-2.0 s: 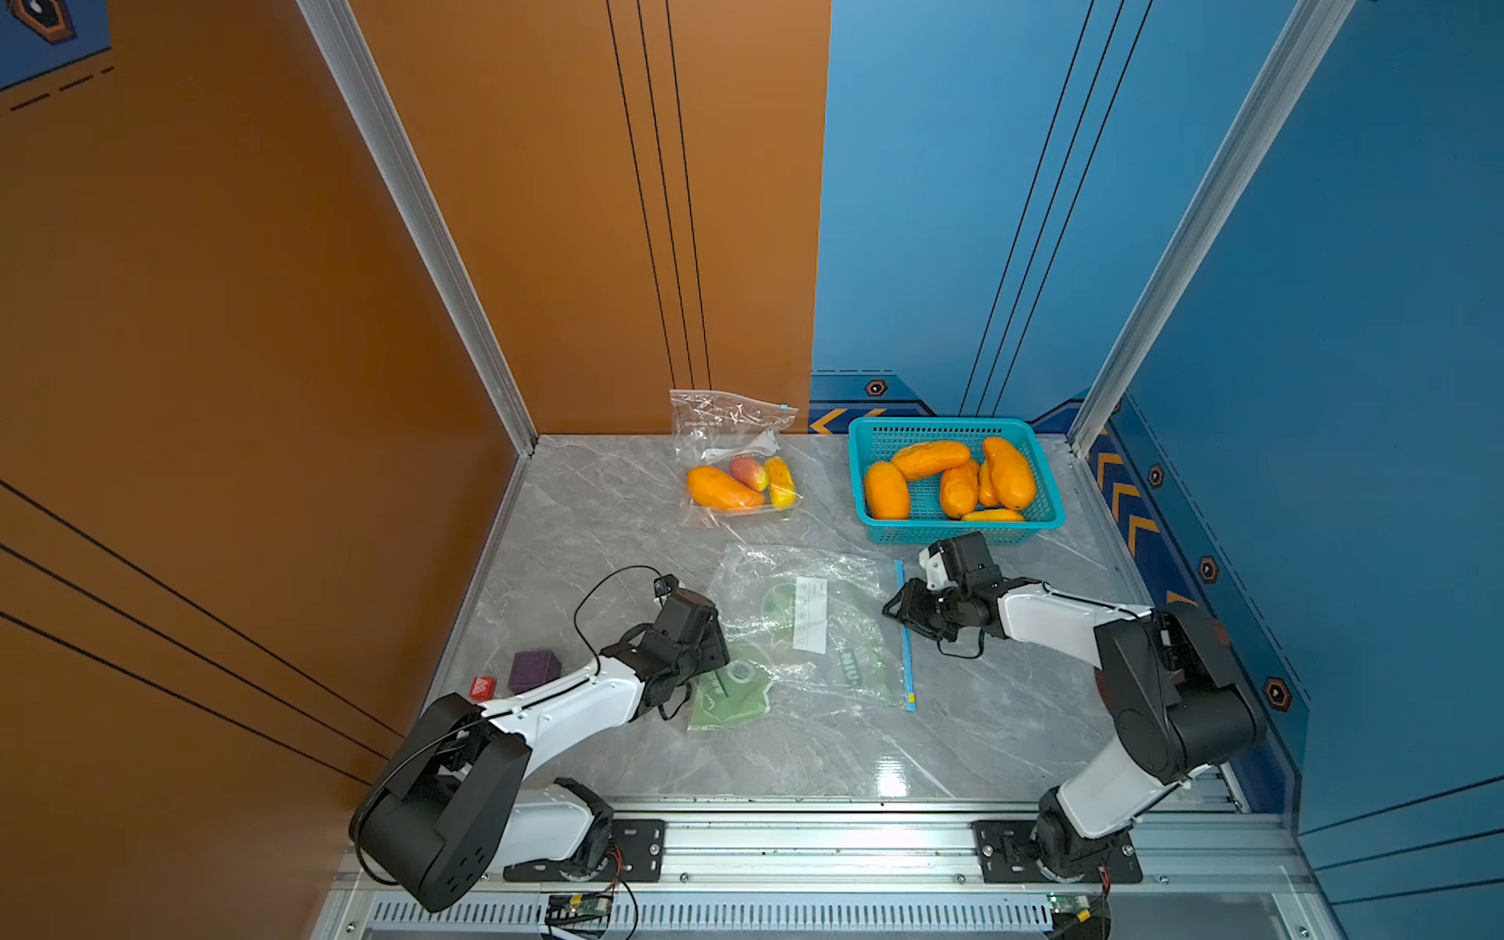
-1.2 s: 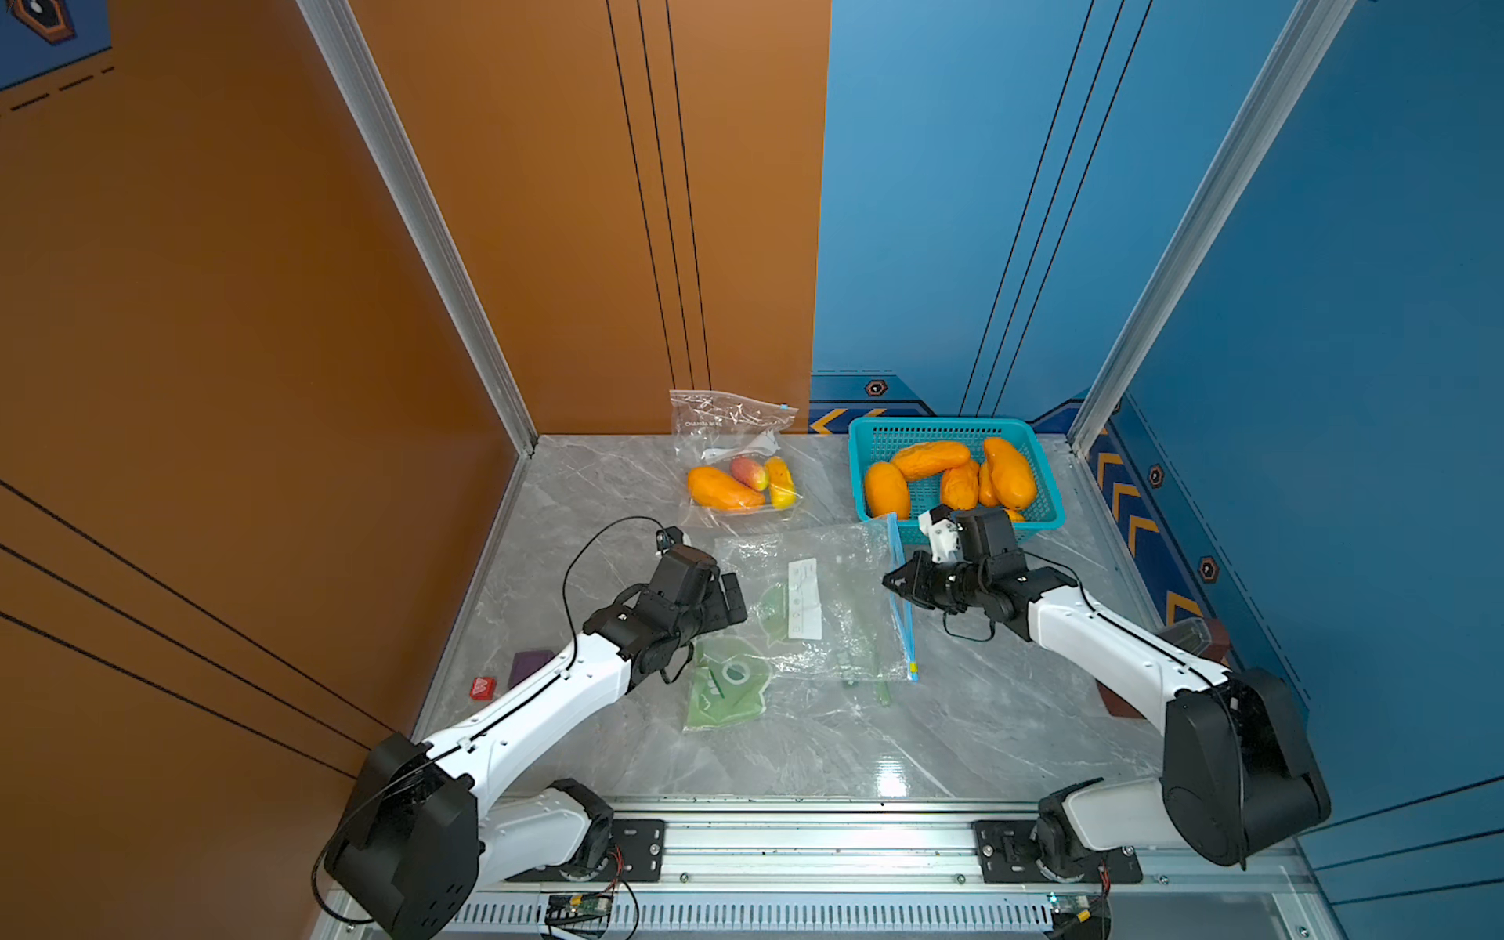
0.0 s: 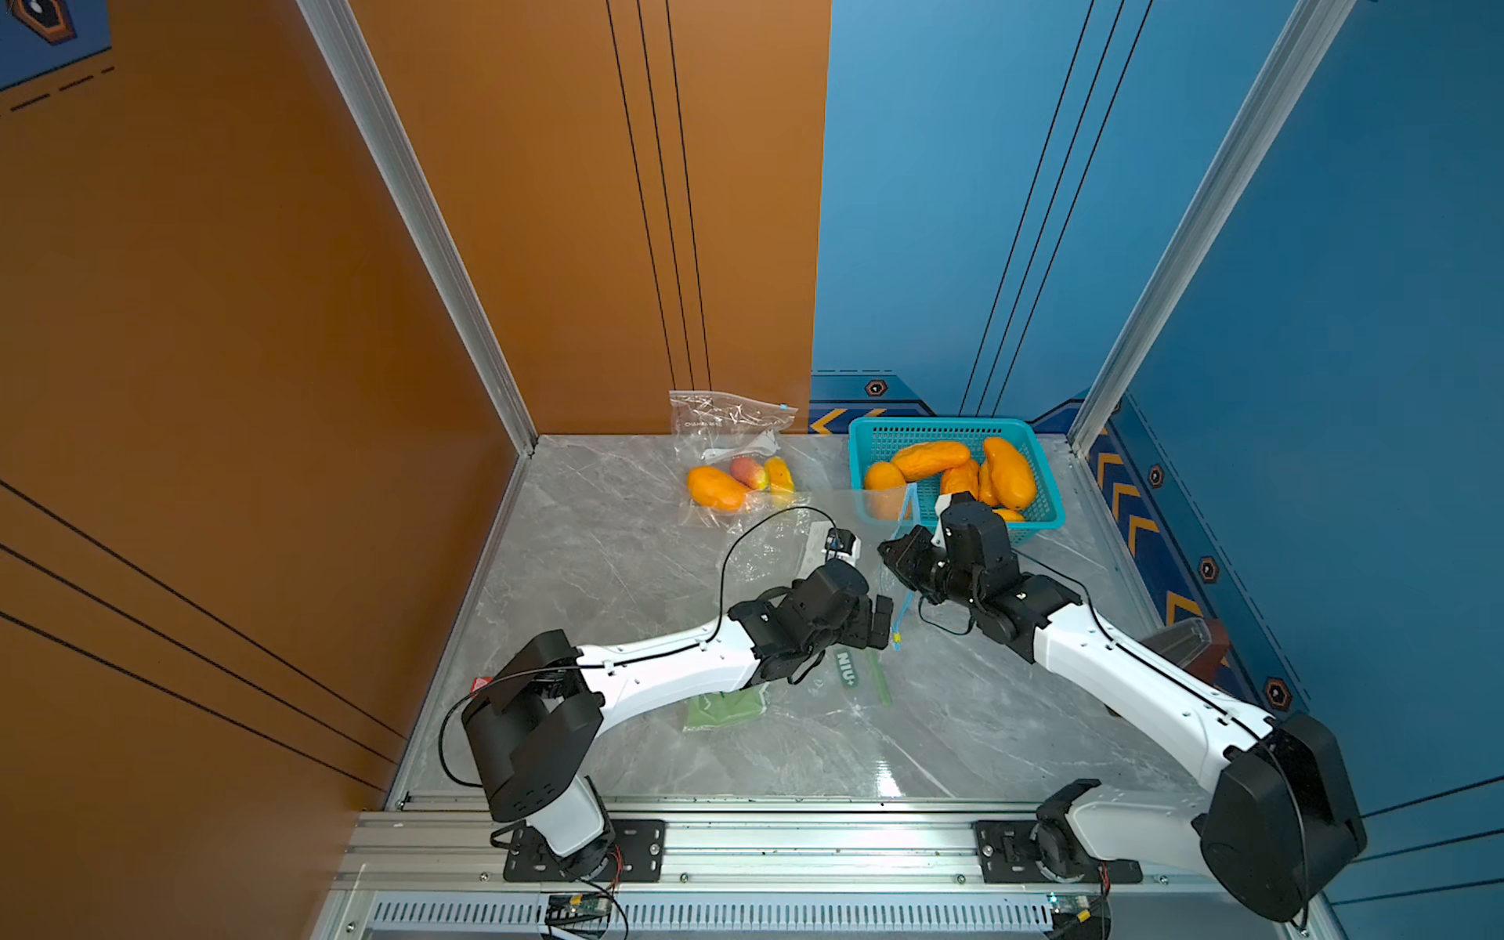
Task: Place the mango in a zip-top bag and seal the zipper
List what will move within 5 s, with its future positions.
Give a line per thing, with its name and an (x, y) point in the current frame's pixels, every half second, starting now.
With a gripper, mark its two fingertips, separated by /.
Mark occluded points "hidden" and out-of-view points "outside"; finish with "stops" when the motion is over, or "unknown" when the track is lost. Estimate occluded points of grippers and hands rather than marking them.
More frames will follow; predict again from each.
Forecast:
clear zip-top bag with blue zipper: (825, 566) (821, 560) (810, 550) (794, 545) (795, 546) (796, 546) (796, 547) (801, 546) (807, 543) stops
plump orange mango: (886, 489) (886, 489) (886, 489) (886, 489) (886, 489) (886, 489) (886, 489) (891, 471) (891, 445) (874, 449) (871, 470)
robot's left gripper: (834, 594)/(892, 607) (852, 578)/(876, 581) (847, 572)/(847, 572) (823, 569)/(824, 569) (824, 569)/(824, 569) (826, 571)/(826, 571) (825, 573)/(826, 573) (831, 559)/(832, 559) (846, 536)/(847, 536) (848, 541)/(848, 541) (850, 525)/(851, 525)
robot's right gripper: (880, 547)/(881, 548) (873, 546)/(874, 547) (860, 520)/(881, 531) (950, 460)/(986, 478) (890, 474)/(925, 484) (869, 492)/(903, 503) (870, 493)/(897, 502) (906, 458)/(938, 466) (878, 450)/(916, 452) (860, 447)/(900, 445) (854, 484)/(894, 480)

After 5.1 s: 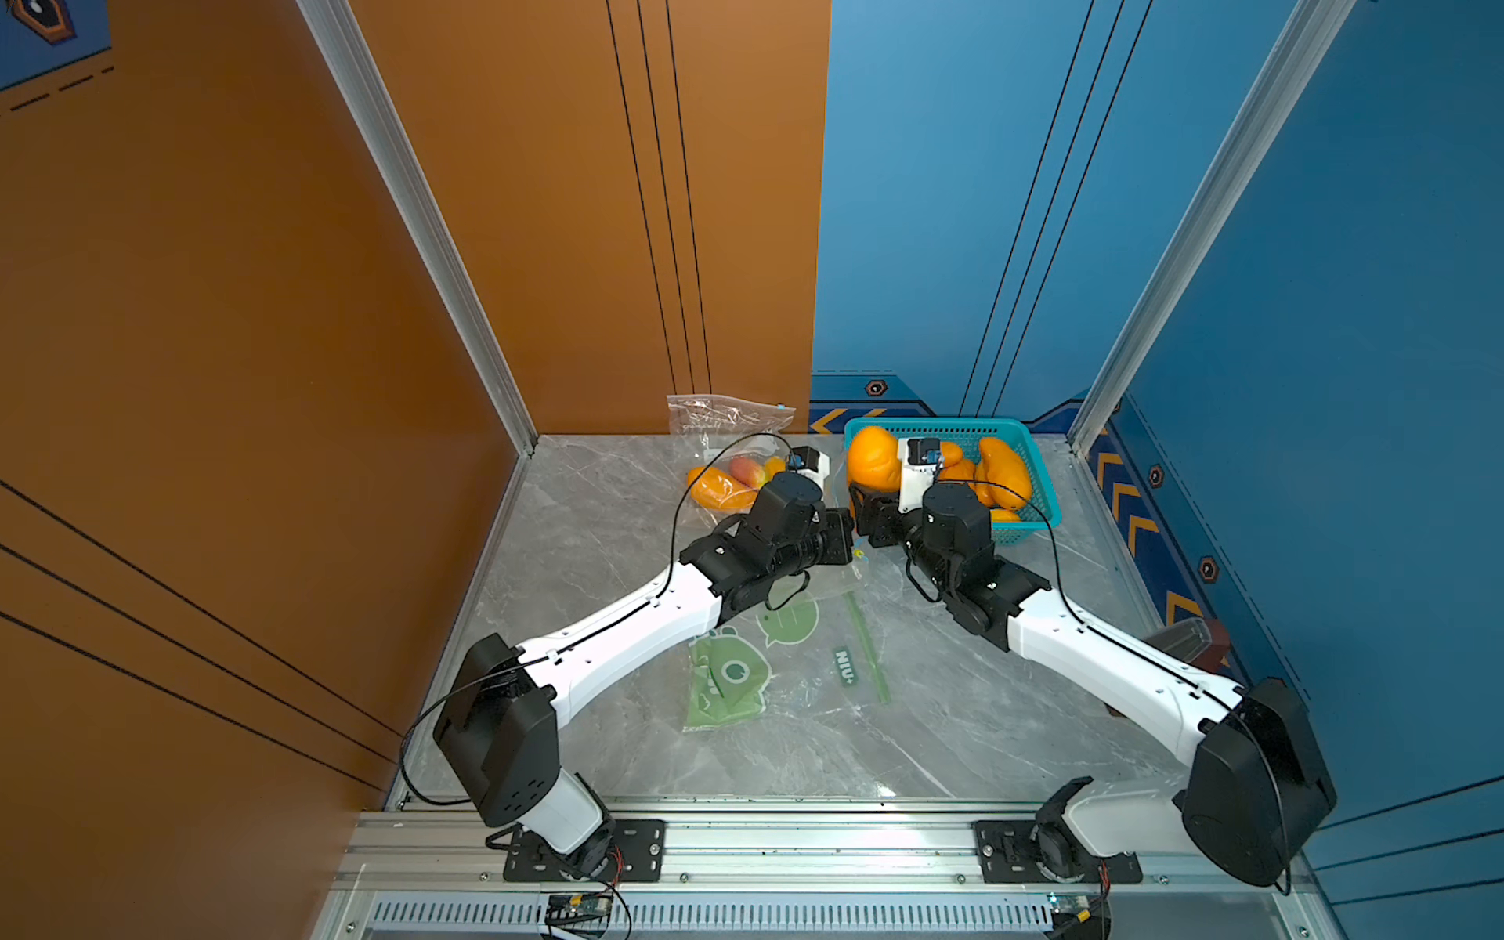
plump orange mango: (872, 475) (842, 514) (812, 554) (802, 564) stops
long orange mango: (1008, 472) (1008, 472) (1008, 472) (1008, 472) (1008, 472) (1008, 472) (1008, 472) (1008, 472) (967, 474) (925, 476) (889, 477)
robot's right gripper: (854, 486)/(894, 482) (858, 477)/(900, 476) (856, 475)/(906, 474) (943, 421)/(995, 431) (982, 459)/(1030, 466) (979, 469)/(1030, 470) (976, 470)/(1027, 465) (987, 474)/(1025, 470) (988, 442)/(1030, 445) (946, 447)/(980, 464) (870, 462)/(902, 473)

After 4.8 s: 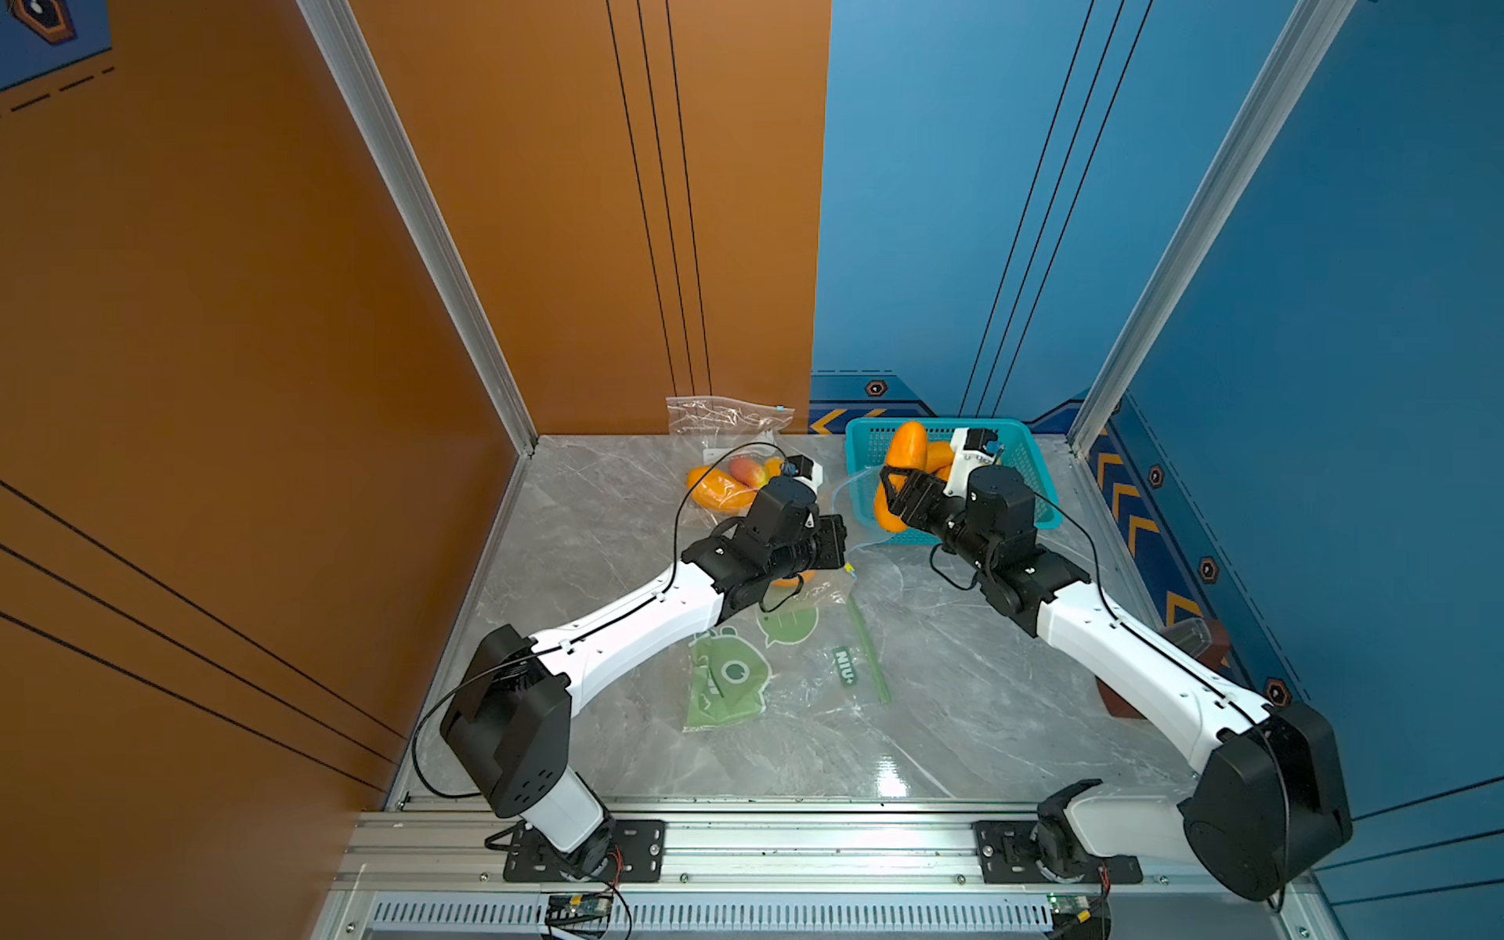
long orange mango: (900, 477) (873, 477) (865, 481) (829, 546) (820, 558) stops
robot's right gripper: (885, 471)/(917, 483) (852, 473)/(885, 481) (847, 483)/(882, 489) (843, 482)/(888, 489) (861, 463)/(912, 465) (978, 455)/(1030, 464) (996, 463)/(1029, 470) (982, 473)/(1009, 479) (980, 484)/(1008, 491) stops

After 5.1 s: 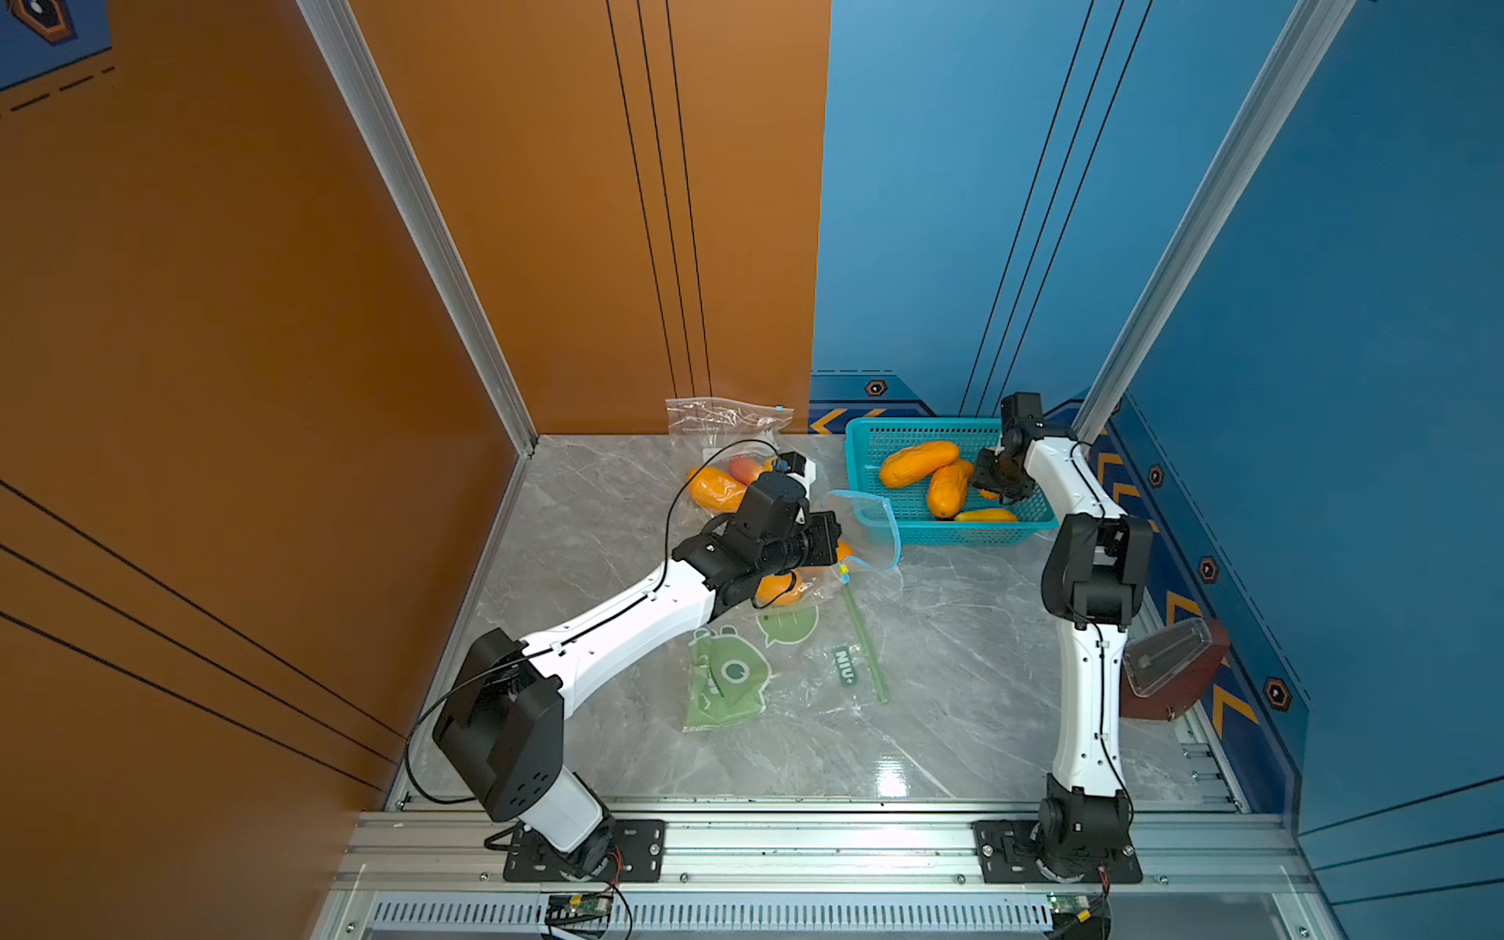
clear zip-top bag with blue zipper: (825, 550) (825, 552) (825, 554) (825, 556) (825, 559) (827, 559) (830, 559) (830, 559) (841, 552) (888, 571) (908, 583)
plump orange mango: (780, 583) (778, 585) (776, 587) (774, 589) (775, 590) (778, 590) (775, 590) (775, 590) (787, 587) (853, 639) (870, 647)
long orange mango: (818, 564) (818, 566) (816, 568) (814, 570) (813, 573) (815, 573) (813, 573) (811, 576) (811, 576) (895, 625) (917, 632)
small yellow-orange mango: (989, 477) (1018, 432) (959, 478) (900, 523) (862, 538) (865, 559) (862, 559) (865, 559) (862, 545) (919, 592) (913, 594)
robot's left gripper: (839, 529)/(840, 529) (839, 531)/(840, 531) (841, 534)/(842, 534) (840, 533)/(841, 533) (846, 543)/(847, 543) (849, 541)/(849, 541) (848, 538)/(848, 538) (847, 535)/(848, 535) (838, 526)/(838, 526) (854, 508)/(859, 508) (839, 522)/(871, 530)
robot's right gripper: (979, 482)/(1002, 489) (1000, 450)/(1027, 458) (920, 505)/(944, 510) (873, 565)/(896, 566) (855, 558)/(880, 559) (848, 557)/(882, 558) (906, 524)/(936, 522) (892, 544)/(912, 543) (904, 519)/(905, 519) (953, 502)/(955, 502) (983, 524)/(985, 525)

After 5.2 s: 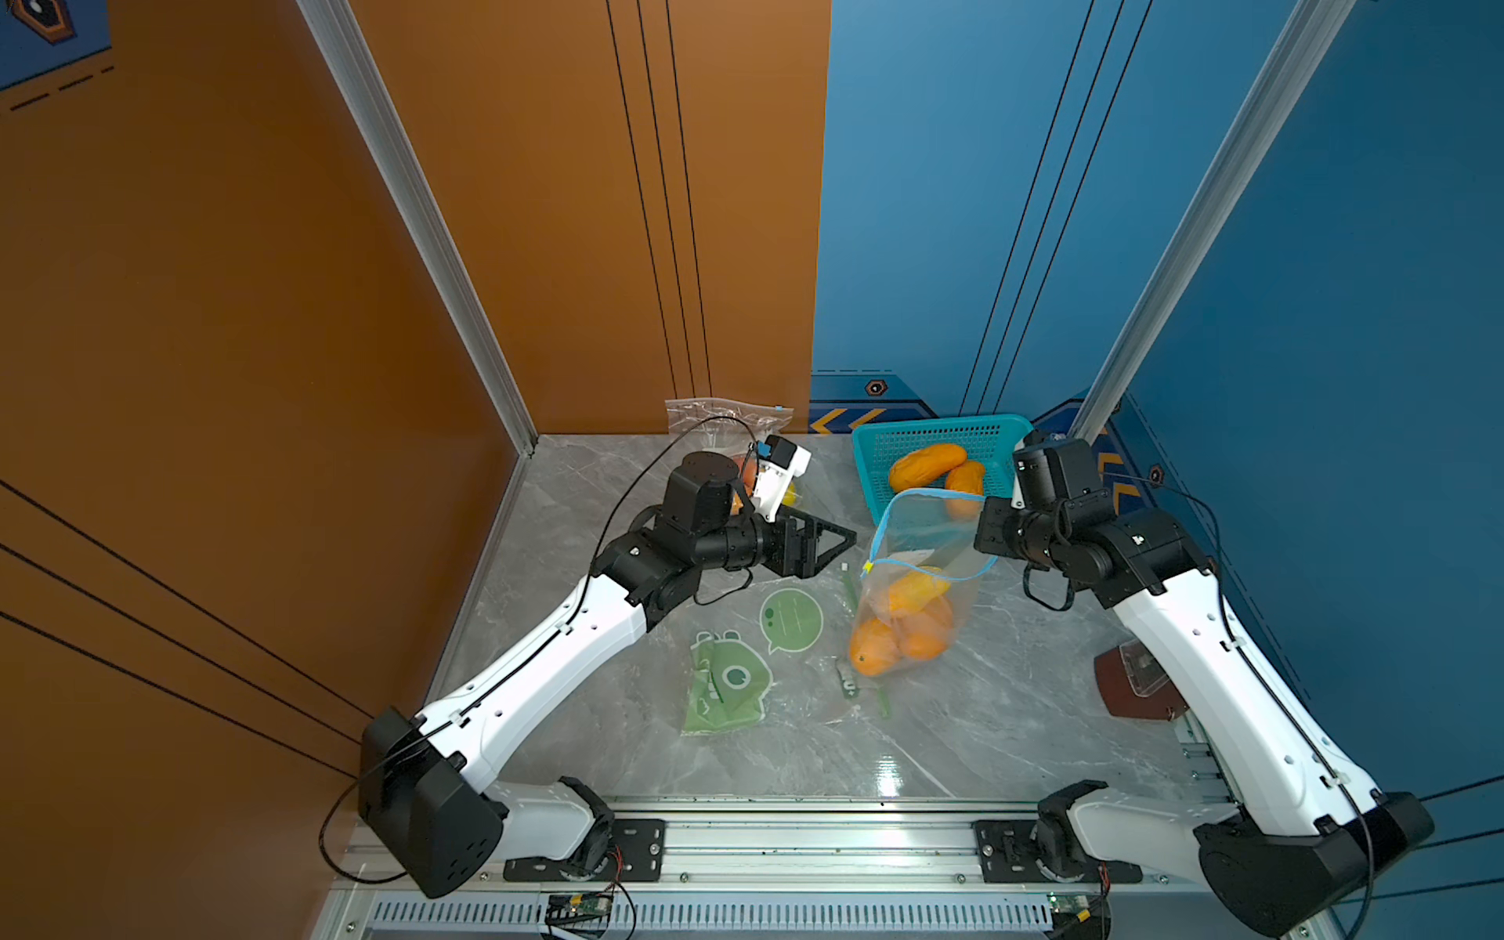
clear zip-top bag with blue zipper: (914, 583) (914, 583) (914, 583) (914, 583) (914, 583) (912, 580) (901, 578) (892, 582) (883, 589) stops
plump orange mango: (874, 646) (876, 646) (877, 646) (877, 646) (877, 646) (872, 642) (853, 633) (838, 627) (827, 626) stops
long orange mango: (921, 630) (923, 630) (924, 630) (924, 630) (924, 630) (921, 627) (905, 630) (894, 634) (884, 636) stops
robot's left gripper: (822, 526)/(855, 541) (864, 600)/(887, 641) (849, 574)/(873, 604) (856, 568)/(874, 588) (859, 573)/(865, 578) (856, 566)/(858, 568) (835, 530)/(836, 533) (836, 527)/(837, 530) (829, 528)/(830, 530) stops
robot's right gripper: (992, 522)/(994, 522) (994, 522)/(996, 522) (994, 522)/(996, 522) (994, 522)/(996, 522) (994, 522)/(995, 522) (989, 518)/(998, 520) (1012, 474)/(1039, 476) (871, 501)/(881, 483) (835, 532)/(838, 512) (830, 540)/(833, 521) (832, 538)/(832, 533)

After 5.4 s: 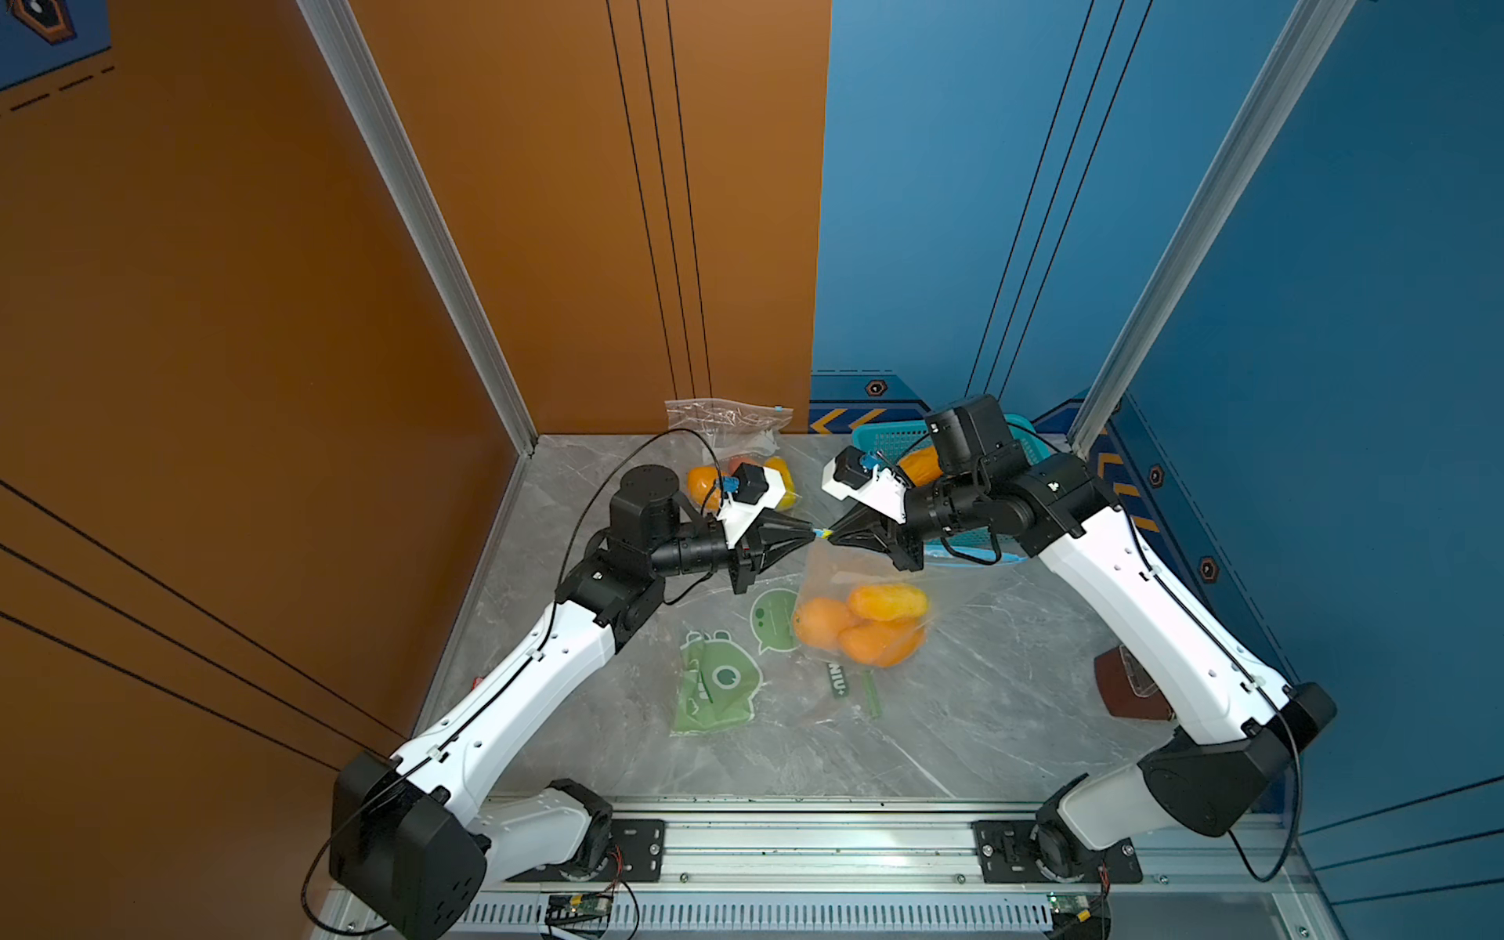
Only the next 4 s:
robot's left gripper: (810, 528)/(813, 537) (809, 524)/(813, 538) (815, 535)/(815, 535) (816, 536)/(816, 536) (810, 525)/(810, 525) (795, 517)/(800, 526) (836, 519)/(844, 541) (851, 529)/(854, 541) (851, 537)/(851, 538)
robot's right gripper: (831, 539)/(831, 534) (830, 539)/(831, 535) (829, 543)/(830, 530) (820, 539)/(822, 525) (823, 530)/(823, 525) (860, 523)/(861, 519) stops

